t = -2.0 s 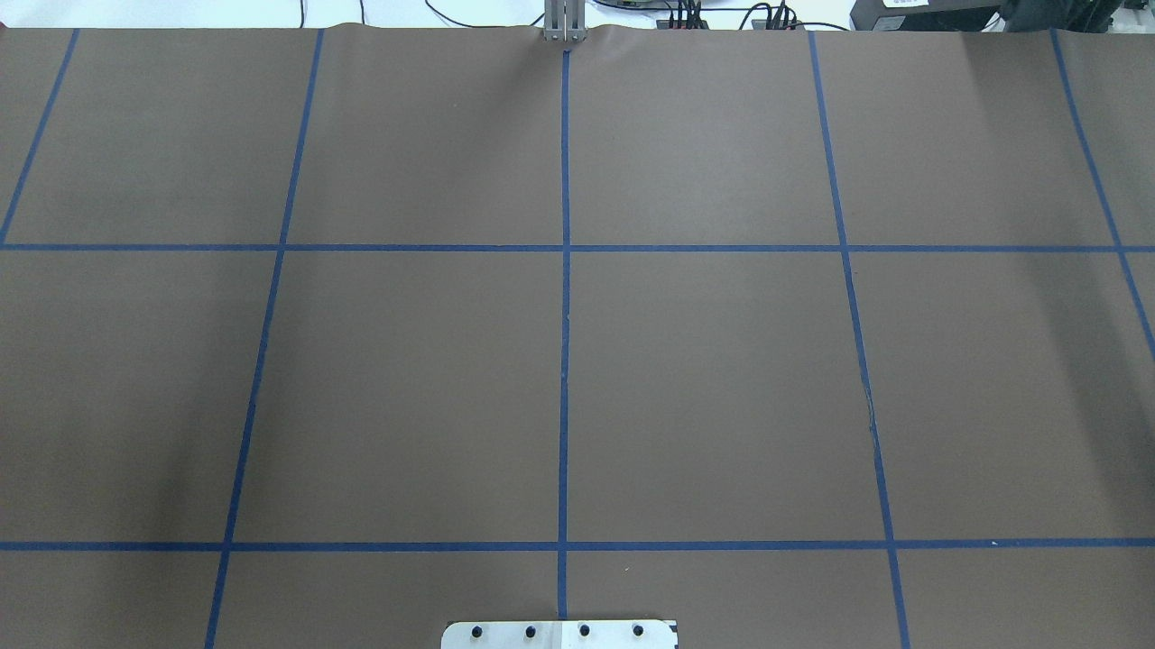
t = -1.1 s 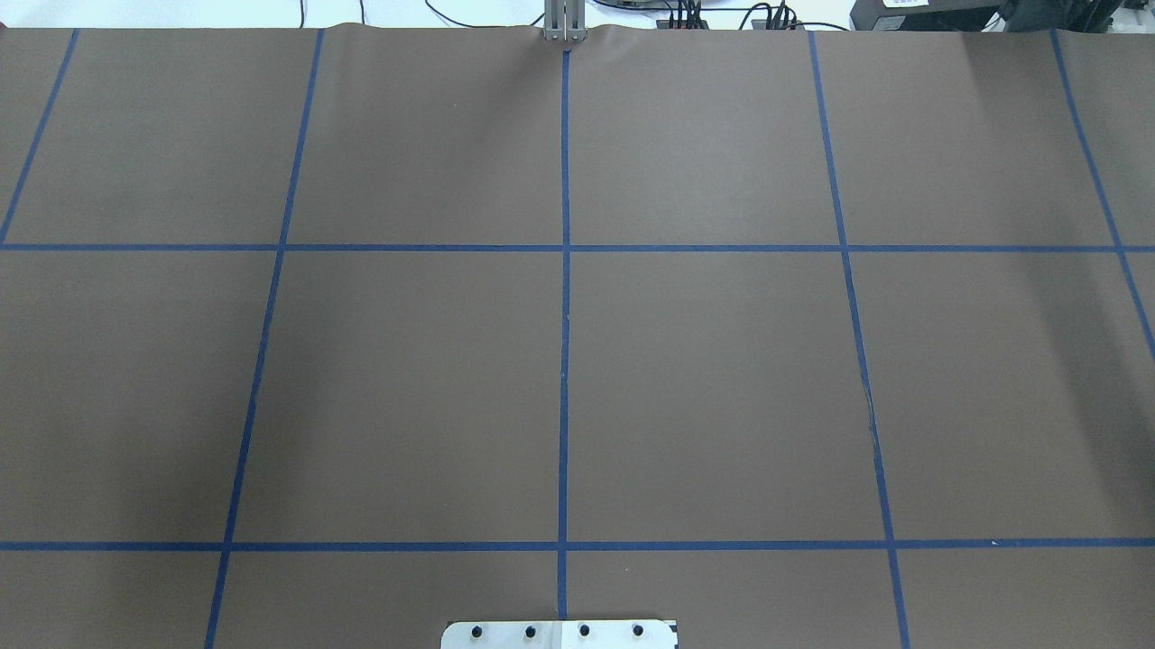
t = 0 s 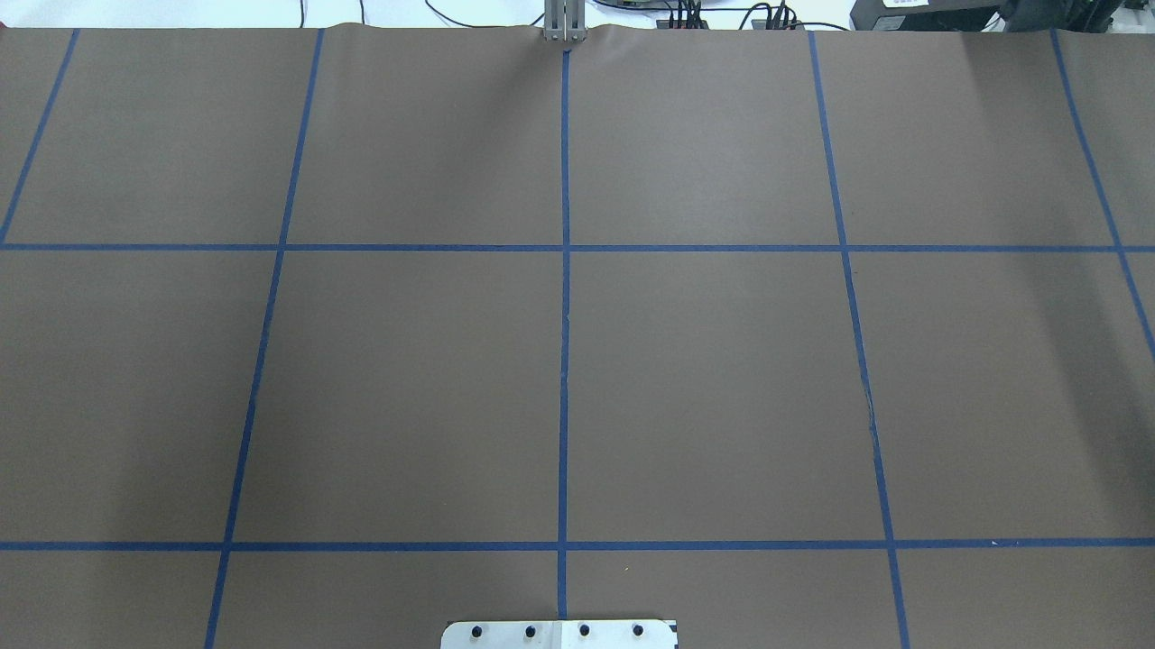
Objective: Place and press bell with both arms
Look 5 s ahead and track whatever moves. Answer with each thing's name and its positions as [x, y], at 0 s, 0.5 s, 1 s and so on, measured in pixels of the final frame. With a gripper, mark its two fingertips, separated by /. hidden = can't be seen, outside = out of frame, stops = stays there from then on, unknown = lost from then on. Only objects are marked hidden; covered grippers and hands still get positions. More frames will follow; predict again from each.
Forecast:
robot's left gripper: outside outside/[36, 378] outside outside outside outside outside outside outside outside outside

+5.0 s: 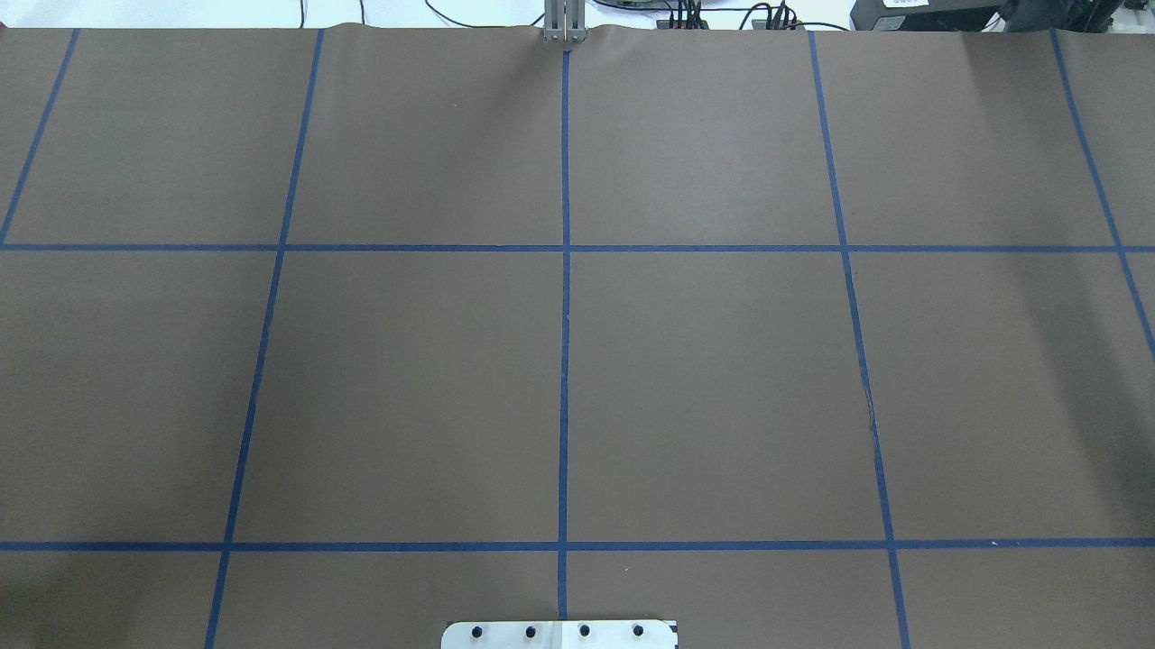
light blue bell: hidden hidden hidden hidden hidden hidden hidden hidden [410, 227] hidden [572, 270]
robot's left gripper: outside outside outside outside outside outside outside/[44, 293] [175, 223]/[229, 211] [371, 207]/[419, 203] [524, 219]/[569, 220] [564, 238]/[605, 246]

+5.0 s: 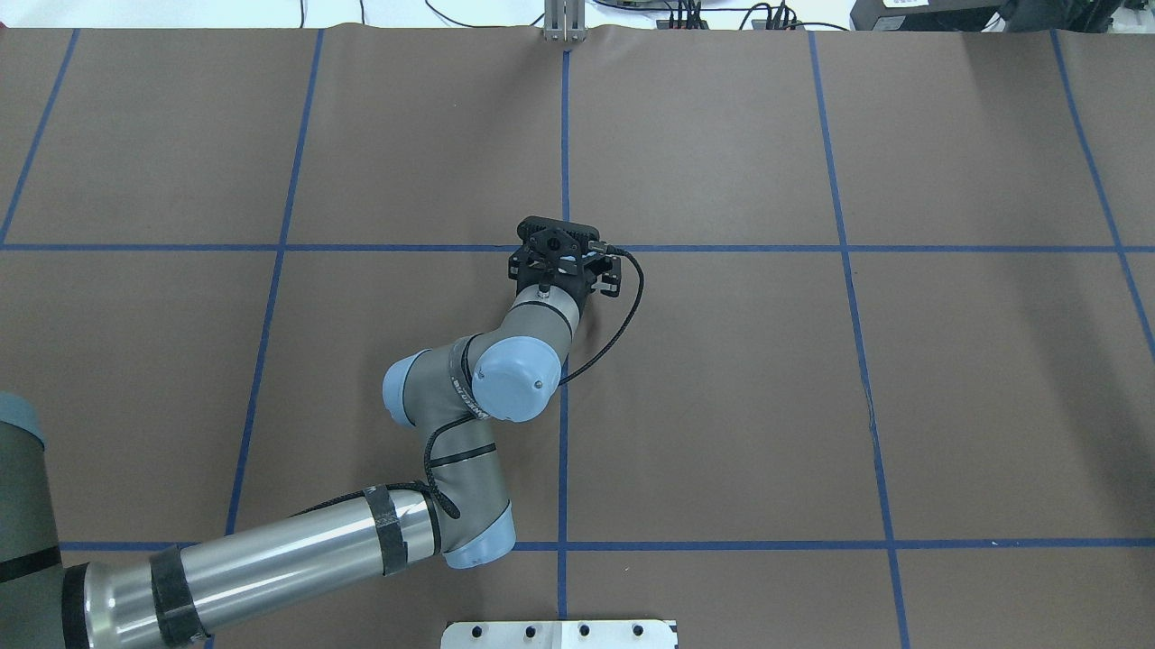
robot's left gripper: [564, 238]/[606, 246] [561, 243]/[603, 252] [566, 232]/[624, 243] [542, 176]/[605, 187] [399, 130]/[458, 147] [220, 124]/[279, 148] [105, 150]/[165, 175] [61, 165]/[121, 191] stops
robot's right gripper: outside outside outside outside [1040, 131]/[1115, 125] [828, 125]/[901, 131] [671, 164]/[698, 169] [609, 199]/[609, 199] [594, 227]/[594, 227] [580, 242]/[580, 242] [579, 248]/[579, 248]

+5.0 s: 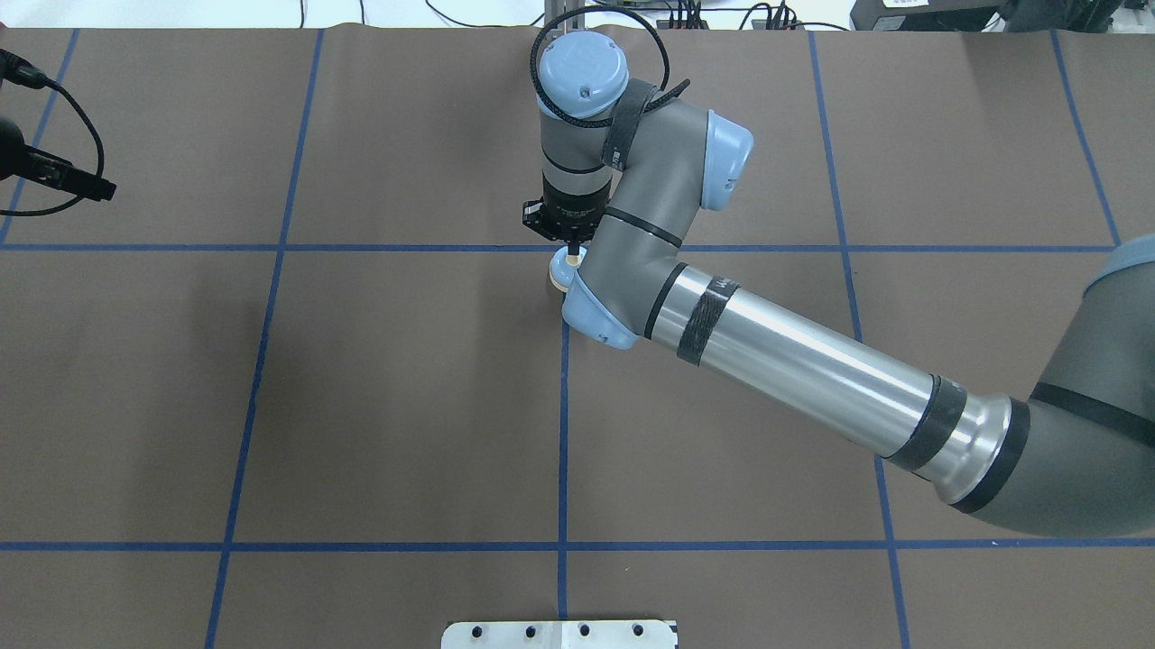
robot's left gripper: [58, 165]/[119, 192] [58, 164]/[120, 191] [58, 164]/[119, 192] [26, 158]/[87, 186] outside outside outside outside outside outside outside
robot's right gripper: [578, 248]/[578, 248] [582, 251]/[582, 251] [569, 238]/[569, 238] [578, 202]/[608, 205] [734, 183]/[806, 178] [919, 203]/[989, 193] [1103, 233]/outside outside outside outside outside

